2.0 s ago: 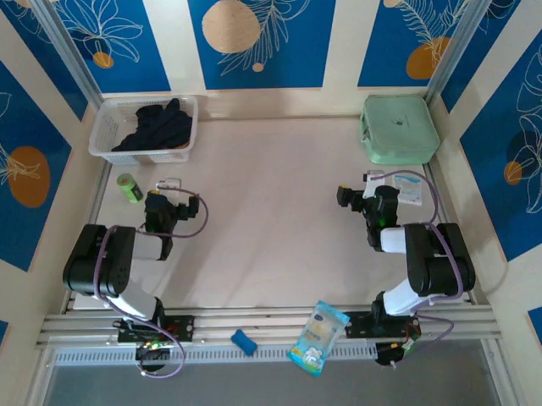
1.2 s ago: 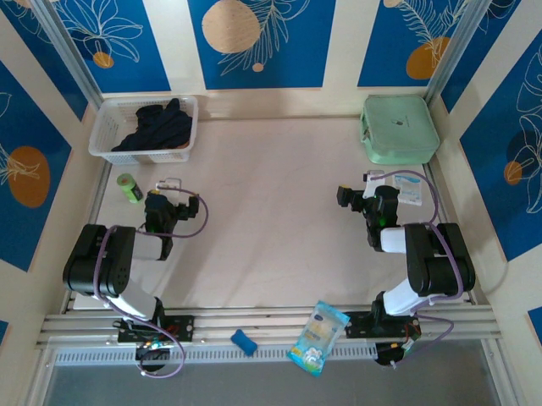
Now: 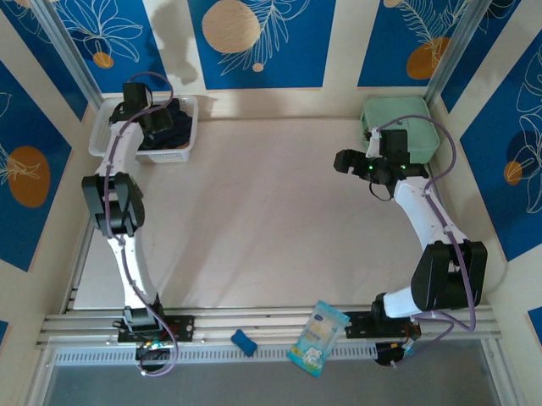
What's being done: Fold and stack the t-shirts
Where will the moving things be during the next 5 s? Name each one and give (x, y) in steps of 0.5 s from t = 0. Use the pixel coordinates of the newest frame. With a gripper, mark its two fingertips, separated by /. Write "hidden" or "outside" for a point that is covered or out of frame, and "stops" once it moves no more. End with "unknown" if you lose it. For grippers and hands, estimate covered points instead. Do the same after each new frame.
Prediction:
navy blue t-shirt: (159, 129) (159, 129) (158, 127) (166, 102) (220, 136) (238, 167) (257, 199) (272, 224) (275, 222) (275, 215) (269, 209)
robot's left gripper: (143, 128)/(164, 121) (150, 134)/(171, 130) (156, 121)/(157, 121) (151, 66)/(152, 66) (216, 116)/(217, 116) (270, 190)/(281, 195) (229, 173)/(262, 183) (204, 227)/(230, 229) (227, 225)/(241, 227) (235, 175)/(235, 175) (231, 152)/(232, 153)
robot's right gripper: (340, 162)/(365, 168) (334, 170)/(357, 176) (329, 172)/(352, 177) (330, 165)/(352, 171) (330, 164)/(352, 171) (333, 166)/(356, 173) (317, 182)/(340, 187) (275, 210)/(293, 210) (281, 204)/(290, 204) (299, 191)/(309, 193) (296, 199)/(316, 197)

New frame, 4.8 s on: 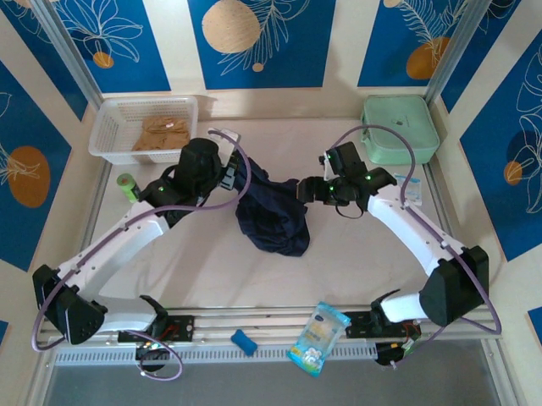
navy blue t-shirt: (270, 210) (268, 207) (268, 207) (255, 201) (242, 195) (253, 209) (259, 212) stops
robot's left gripper: (230, 155)/(231, 156) (233, 148)/(234, 149) (228, 152)/(229, 153) (224, 156)/(225, 156) (239, 178)/(240, 178) (300, 228)/(300, 228) (314, 210)/(338, 229) (209, 187)/(237, 187) (204, 188)/(227, 184) (215, 184)/(227, 182) (220, 183)/(222, 183)
robot's right gripper: (303, 194)/(325, 195) (288, 199)/(306, 196) (292, 204)/(307, 204) (299, 228)/(306, 231) (271, 208)/(273, 209) (270, 163)/(277, 167) (330, 173)/(342, 179) (281, 213)/(293, 211) (253, 210)/(264, 204) (254, 210)/(268, 203) (258, 211)/(266, 206)

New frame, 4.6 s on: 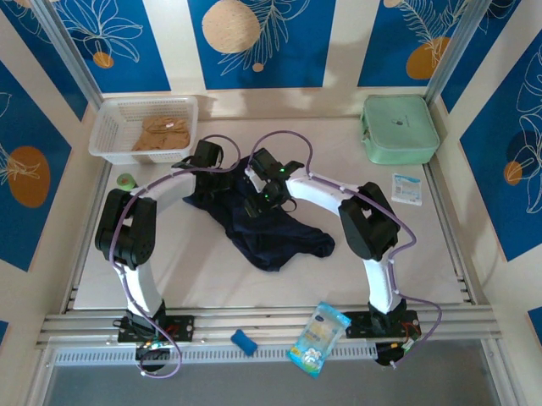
navy blue t-shirt: (258, 212) (258, 212) (258, 212) (258, 212) (258, 212) (259, 212) (266, 202) (275, 194) (277, 195) stops
robot's left gripper: (216, 184)/(226, 182) (221, 183)/(222, 183) (221, 185)/(221, 185) (220, 185)/(220, 185) (220, 186)/(220, 185) (221, 187)/(221, 187) (213, 193)/(214, 193) (238, 217)/(238, 217) (292, 248)/(296, 250) (245, 210)/(273, 215) (195, 224)/(221, 218)
robot's right gripper: (254, 210)/(268, 203) (260, 211)/(268, 207) (268, 205)/(274, 202) (268, 211)/(278, 206) (265, 211)/(273, 206) (267, 211)/(267, 211) (313, 152)/(313, 152) (324, 115)/(325, 115) (320, 145)/(334, 146) (320, 196)/(339, 199) (312, 223)/(329, 227)

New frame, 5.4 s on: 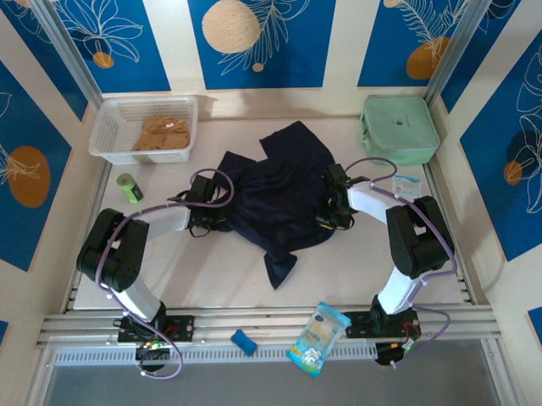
navy blue t-shirt: (276, 198) (294, 184) (302, 186) (302, 186) (302, 186) (300, 181) (290, 188) (277, 202) (276, 204) (275, 207) (282, 209)
robot's left gripper: (216, 214)/(218, 214) (215, 186)/(215, 186) (194, 192)/(220, 192) (193, 211)/(220, 208) (219, 196)/(220, 196) (216, 134)/(217, 134) (206, 170)/(207, 170) (178, 233)/(190, 230) (187, 231)/(205, 227) (206, 215)/(215, 213) (196, 227)/(205, 224)
robot's right gripper: (327, 224)/(327, 224) (354, 206)/(354, 206) (367, 198)/(379, 199) (310, 214)/(331, 214) (307, 227)/(307, 227) (342, 199)/(342, 199) (315, 224)/(315, 224) (292, 257)/(299, 252) (317, 196)/(327, 197) (333, 188)/(341, 191) (352, 195)/(357, 199)

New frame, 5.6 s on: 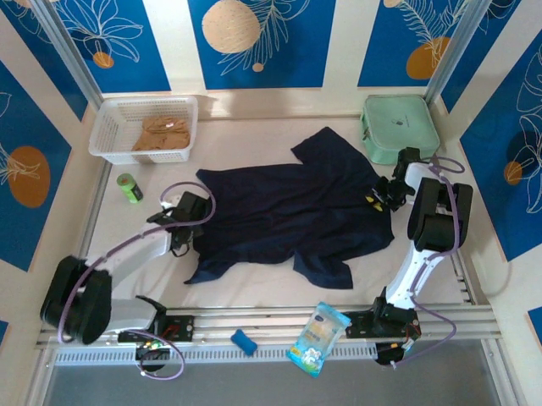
navy blue t-shirt: (291, 212) (291, 212) (291, 212) (291, 212) (291, 212) (290, 214) (288, 214) (285, 212) (286, 210) (287, 201) (287, 199)
robot's left gripper: (174, 229)/(188, 224) (183, 206)/(202, 201) (197, 204)/(209, 201) (195, 199)/(216, 194) (199, 203)/(212, 201) (203, 200)/(204, 200) (181, 207)/(190, 204) (182, 200)/(197, 196) (218, 191)/(222, 190) (224, 163)/(229, 163) (218, 158)/(224, 157)
robot's right gripper: (370, 202)/(375, 207) (355, 194)/(364, 201) (355, 187)/(364, 193) (351, 188)/(361, 194) (350, 188)/(359, 194) (350, 193)/(358, 198) (346, 207)/(353, 212) (334, 174)/(339, 176) (331, 176)/(335, 177) (328, 160)/(335, 164) (328, 159)/(339, 165)

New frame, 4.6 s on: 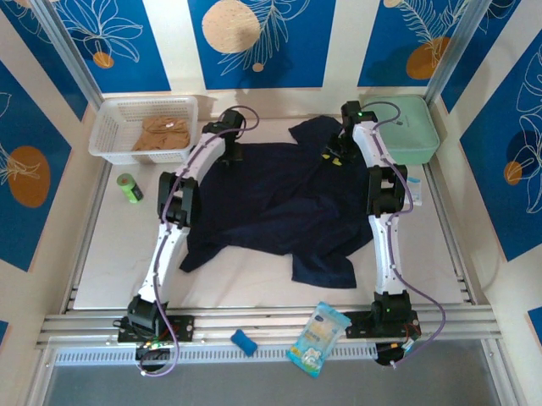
robot's left gripper: (224, 159)/(229, 159) (217, 158)/(224, 158) (217, 157)/(225, 157) (203, 145)/(220, 145) (203, 202)/(211, 202) (203, 202)/(209, 202) (202, 193)/(208, 193) (198, 187)/(211, 188) (201, 179)/(218, 180) (200, 194)/(217, 195) (200, 197)/(218, 198)
robot's right gripper: (328, 158)/(335, 162) (330, 164)/(342, 170) (332, 163)/(349, 171) (346, 208)/(361, 214) (357, 238)/(359, 239) (371, 236)/(372, 236) (386, 226)/(386, 226) (373, 220)/(383, 223) (336, 250)/(349, 252) (308, 274)/(319, 277) (291, 255)/(303, 259)

